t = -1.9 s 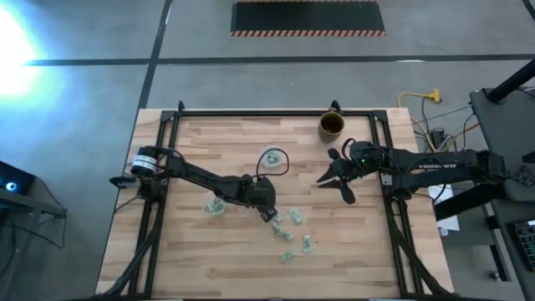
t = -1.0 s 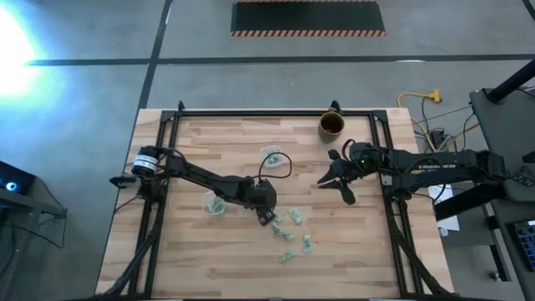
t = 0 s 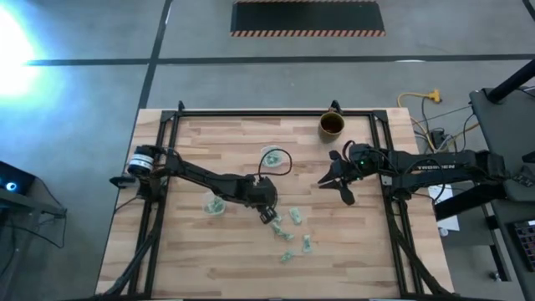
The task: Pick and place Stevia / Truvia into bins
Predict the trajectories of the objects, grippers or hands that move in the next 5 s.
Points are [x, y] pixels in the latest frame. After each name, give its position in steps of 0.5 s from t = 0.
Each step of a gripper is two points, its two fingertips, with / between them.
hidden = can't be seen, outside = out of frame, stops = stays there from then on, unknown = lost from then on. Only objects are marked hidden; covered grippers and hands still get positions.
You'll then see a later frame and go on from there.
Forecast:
robot's left gripper: [269, 201]/[269, 201] [260, 194]/[260, 194] [225, 194]/[225, 194] [208, 201]/[208, 201] [203, 202]/[203, 202] [203, 199]/[206, 204] [216, 198]/[220, 204] [220, 188]/[223, 195] [213, 177]/[216, 185] [204, 173]/[207, 180] [205, 173]/[208, 181]
robot's right gripper: [319, 187]/[318, 184] [318, 187]/[317, 184] [318, 186]/[317, 183] [318, 186]/[317, 183] [318, 185]/[317, 182] [316, 184]/[316, 181] [318, 190]/[317, 187] [307, 186]/[307, 183] [274, 189]/[274, 182] [263, 185]/[264, 179] [267, 183]/[269, 178]

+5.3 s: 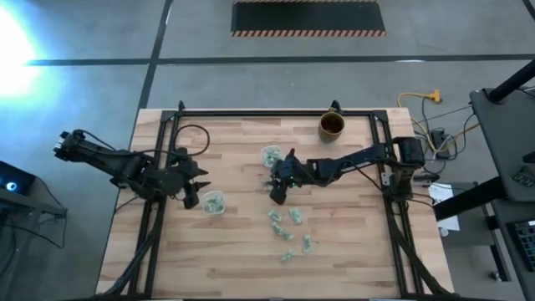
green sweetener packet: [267, 186] [267, 186] [267, 186] [267, 186] [268, 186] [268, 186] [269, 186] [270, 186] [270, 186] [269, 182] [269, 167]
robot's right gripper: [268, 182]/[270, 177] [268, 182]/[270, 177] [269, 185]/[271, 181] [264, 189]/[266, 185] [269, 190]/[270, 188] [267, 190]/[269, 187] [267, 186]/[269, 180] [267, 187]/[272, 179] [268, 185]/[271, 181] [268, 182]/[268, 182] [267, 170]/[267, 170]

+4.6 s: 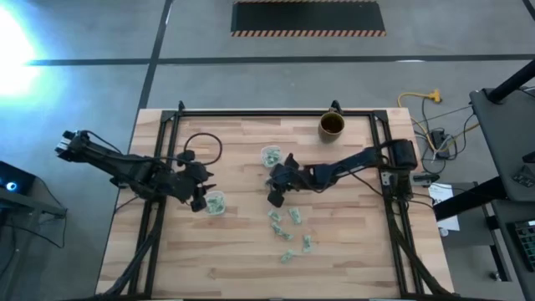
green sweetener packet: [268, 181] [269, 164] [272, 155] stops
robot's left gripper: [213, 175]/[215, 183] [214, 175]/[216, 184] [215, 175]/[217, 184] [216, 175]/[218, 183] [224, 173]/[227, 181] [251, 186]/[253, 195] [261, 200]/[262, 208] [272, 202]/[271, 210] [272, 209]/[270, 217] stops
robot's right gripper: [268, 181]/[268, 181] [269, 165]/[269, 165] [274, 153]/[274, 153] [274, 156]/[276, 153] [281, 161]/[282, 156] [298, 177]/[299, 174] [307, 194]/[307, 191] [314, 198]/[314, 195] stops

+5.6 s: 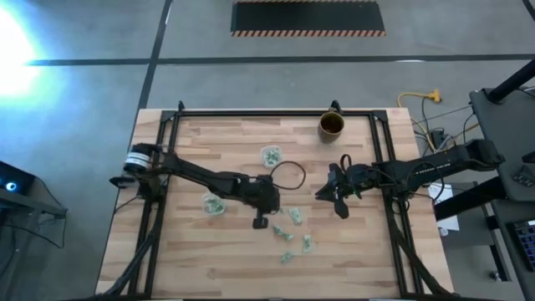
green sweetener packet: [277, 210] [245, 205] [220, 201] hidden hidden hidden hidden [214, 206] stops
green sweetener packet: [277, 228] [277, 228] [277, 228] [277, 228] [277, 228] [277, 228] [277, 228] [277, 228] [278, 228] [275, 223] [267, 212]
robot's left gripper: [278, 208]/[278, 208] [241, 191]/[241, 191] [217, 197]/[217, 197] [211, 202]/[211, 203] [213, 199]/[214, 206] [244, 195]/[245, 203] [275, 211]/[274, 220] [279, 223]/[277, 231] [277, 223]/[275, 231] [275, 226]/[275, 226] [279, 220]/[279, 220]
robot's right gripper: [315, 198]/[315, 196] [315, 194]/[315, 192] [314, 193]/[314, 190] [313, 191]/[313, 188] [313, 192]/[313, 190] [308, 208]/[308, 206] [303, 210]/[303, 208] [311, 212]/[310, 210] [316, 212]/[316, 210] stops

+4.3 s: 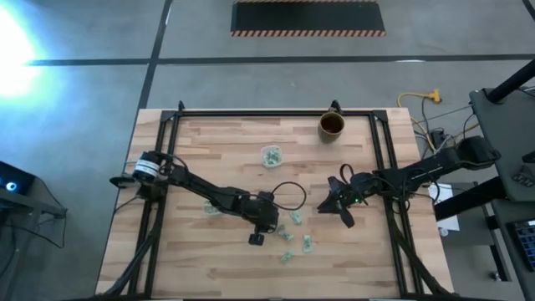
green sweetener packet: [278, 227] [270, 216] [262, 205] hidden hidden hidden hidden hidden hidden hidden hidden
robot's left gripper: [276, 224]/[275, 228] [275, 224]/[275, 224] [262, 207]/[262, 207] [226, 201]/[226, 201] [216, 205]/[216, 205] [210, 203]/[212, 206] [225, 203]/[228, 211] [240, 205]/[242, 213] [239, 205]/[242, 213] [234, 208]/[236, 216] [233, 208]/[235, 216]
robot's right gripper: [318, 212]/[317, 210] [317, 210]/[316, 208] [317, 210]/[316, 208] [316, 208]/[315, 206] [316, 208]/[315, 205] [316, 208]/[315, 205] [315, 206]/[315, 204] [315, 214]/[314, 210] [299, 217]/[297, 209] [290, 217]/[290, 209] [294, 216]/[294, 208]

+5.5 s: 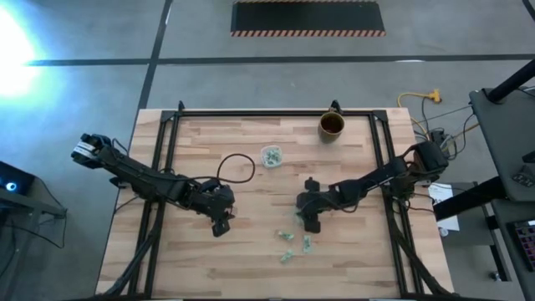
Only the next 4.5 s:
green sweetener packet: [299, 217] [299, 214] [298, 202] [278, 170] [269, 154] [270, 155] stops
robot's left gripper: [232, 208]/[234, 216] [233, 208]/[235, 216] [233, 208]/[235, 216] [233, 207]/[235, 215] [232, 207]/[234, 215] [230, 205]/[232, 213] [230, 204]/[232, 212] [234, 204]/[236, 213] [257, 199]/[257, 208] [279, 216]/[279, 225]
robot's right gripper: [298, 212]/[298, 206] [299, 208]/[299, 208] [293, 200]/[293, 200] [277, 167]/[277, 167] [272, 150]/[272, 150] [271, 154]/[271, 154] [269, 158]/[271, 153] [273, 157]/[273, 150] [305, 175]/[305, 170] [321, 197]/[321, 193]

